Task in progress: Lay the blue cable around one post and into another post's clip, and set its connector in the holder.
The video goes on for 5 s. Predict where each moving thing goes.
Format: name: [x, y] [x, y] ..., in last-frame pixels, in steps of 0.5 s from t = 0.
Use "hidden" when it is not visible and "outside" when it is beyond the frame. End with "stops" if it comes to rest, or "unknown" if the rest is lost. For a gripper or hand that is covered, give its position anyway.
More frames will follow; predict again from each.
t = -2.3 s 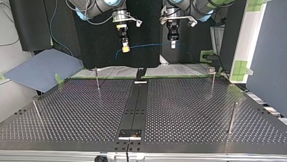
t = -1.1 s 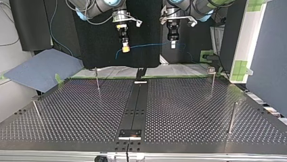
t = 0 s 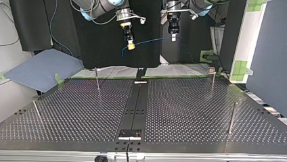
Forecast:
blue cable: [165, 38] [168, 30] [165, 31] [167, 42] [170, 54] [178, 63] [186, 72] [195, 79] [201, 86] [205, 92] [207, 99]
robot's left gripper: [173, 41] [175, 31] [172, 33] [180, 40] [186, 54] [197, 69] [219, 76] [247, 86] [260, 99] [261, 106] [272, 108]
robot's right gripper: [131, 46] [133, 42] [131, 44] [131, 51] [129, 62] [131, 68] [133, 73] [135, 76] [136, 83] [142, 92] [145, 101]

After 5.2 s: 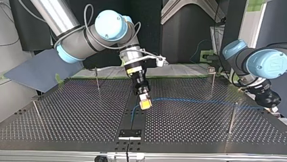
blue cable: [209, 102] [210, 104] [207, 109] [204, 110] [202, 109] [201, 108] [199, 108] [197, 106] [196, 106] [196, 106] [194, 104]
robot's left gripper: [274, 110] [271, 120] [267, 121] [265, 121] [259, 118] [249, 113] [240, 107] [233, 115] [235, 113] [239, 105] [242, 102]
robot's right gripper: [146, 103] [151, 106] [148, 107] [144, 107] [143, 106] [144, 106] [144, 106] [144, 105] [143, 102] [140, 97] [133, 92]

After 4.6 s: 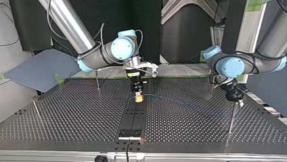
blue cable: [196, 107] [193, 103] [190, 100] [184, 100] [177, 101] [171, 93] [167, 90] [162, 90] [159, 90] [160, 90] [161, 90]
robot's left gripper: [239, 105] [242, 102] [241, 103] [245, 109] [242, 113] [240, 116] [236, 116] stops
robot's right gripper: [139, 96] [132, 90] [126, 86] [112, 85] [96, 82] [85, 77] [72, 71] [62, 60] [52, 60] [54, 61] [64, 58]

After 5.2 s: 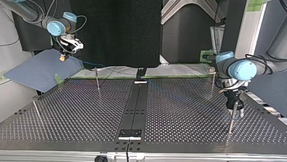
robot's left gripper: [237, 115] [237, 115] [237, 115] [237, 114] [242, 109] [238, 112] [237, 110] [233, 108] [234, 104] [240, 105] [238, 105]
robot's right gripper: [65, 57] [70, 57] [69, 59] [71, 57] [72, 57] stops

